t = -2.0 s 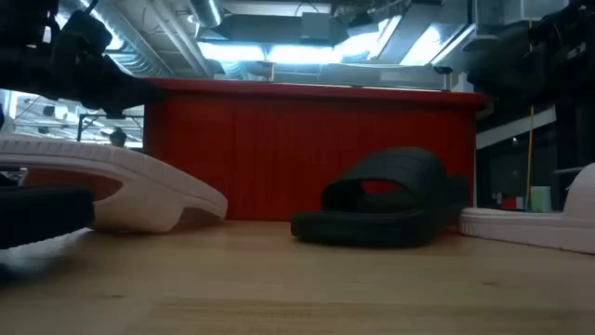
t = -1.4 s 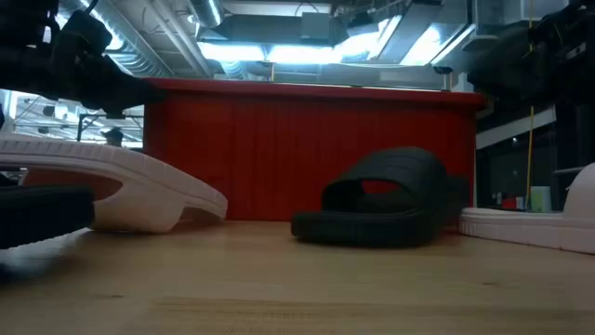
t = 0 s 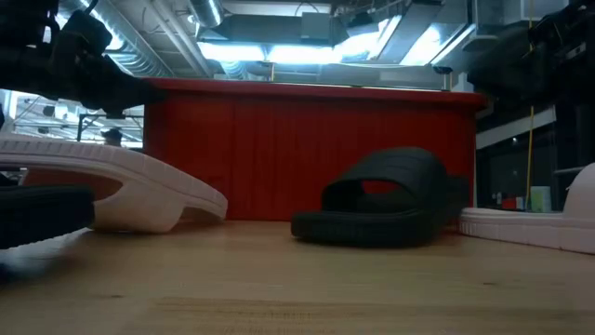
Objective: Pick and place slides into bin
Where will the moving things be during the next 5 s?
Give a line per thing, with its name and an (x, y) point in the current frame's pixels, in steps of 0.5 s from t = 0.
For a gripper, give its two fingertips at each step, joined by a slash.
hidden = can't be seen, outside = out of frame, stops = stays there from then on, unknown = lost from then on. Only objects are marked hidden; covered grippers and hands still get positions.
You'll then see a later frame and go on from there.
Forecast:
robot's left gripper: (167, 95)/(167, 95) (167, 95)/(167, 95) (167, 95)/(167, 95) (167, 95)/(167, 95) (167, 95)/(167, 95) (164, 92)/(164, 91) (156, 84)/(156, 83) (155, 87)/(155, 87) (158, 60)/(158, 60) (149, 33)/(149, 32) (155, 27)/(155, 27)
robot's right gripper: (466, 64)/(463, 67) (466, 64)/(463, 66) (466, 64)/(463, 67) (466, 64)/(463, 67) (466, 64)/(463, 67) (466, 64)/(463, 66) (466, 50)/(464, 53) (466, 50)/(464, 53) (467, 35)/(467, 35) (457, 16)/(457, 16) (432, 1)/(432, 1)

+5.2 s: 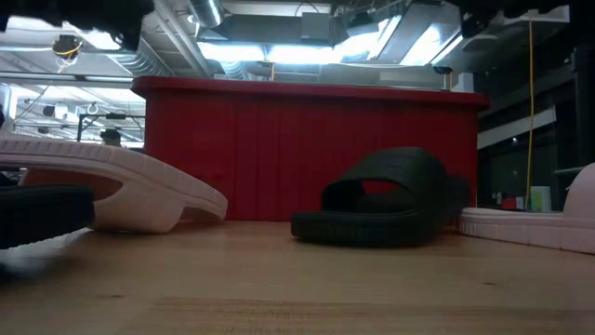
black slide sandal: (33, 210) (33, 210) (33, 210) (33, 210) (33, 210) (33, 210) (33, 210) (33, 210) (35, 212) (41, 218) (47, 200)
robot's left gripper: (150, 4)/(150, 4) outside outside outside outside outside outside outside outside outside outside

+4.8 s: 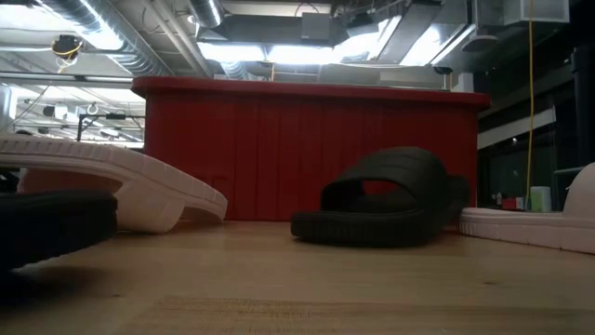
black slide sandal: (43, 224) (54, 164) (108, 48) (192, 7) (276, 13) (284, 12) (289, 13) (289, 13) (300, 14) (316, 7) hidden

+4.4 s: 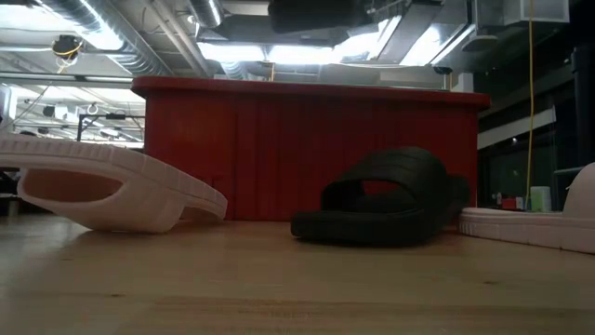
black slide sandal: (316, 7) hidden hidden hidden (387, 15) (374, 44) (377, 72) hidden hidden hidden hidden
robot's right gripper: outside outside outside outside outside (369, 32)/(370, 31) (372, 57)/(373, 56) (376, 77)/(376, 76) (380, 105)/(380, 104) (374, 128)/(374, 127) (371, 146)/(371, 145)

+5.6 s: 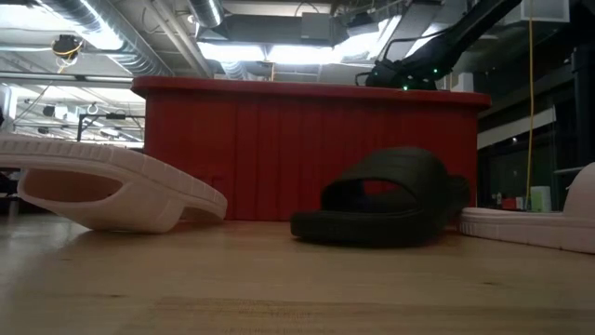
robot's right gripper: (372, 158)/(372, 158) (373, 160)/(373, 159) (374, 163)/(373, 163) (380, 168)/(379, 167) (382, 169)/(381, 168) (386, 172)/(384, 168) (384, 173)/(380, 166) (387, 173)/(381, 164) (389, 169)/(384, 159) (383, 151)/(379, 144) (378, 130)/(376, 125)

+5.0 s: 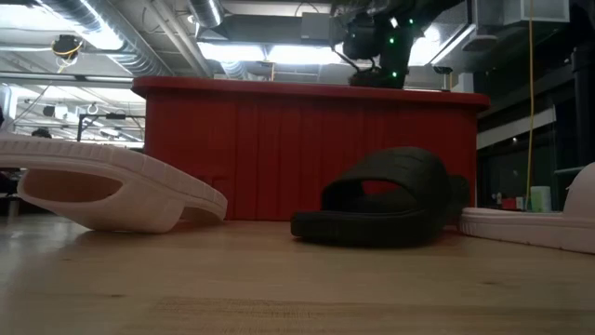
robot's left gripper: outside outside outside outside (205, 5)/(205, 5) (232, 26)/(232, 26) outside (344, 52)/(344, 52) (347, 87)/(347, 88) (352, 117)/(352, 119) (348, 129)/(347, 144)
robot's right gripper: (378, 130)/(376, 125) (386, 119)/(386, 119) (393, 71)/(393, 71) (398, 33)/(398, 33) (396, 33)/(396, 33) (419, 18)/(419, 18) outside outside stops

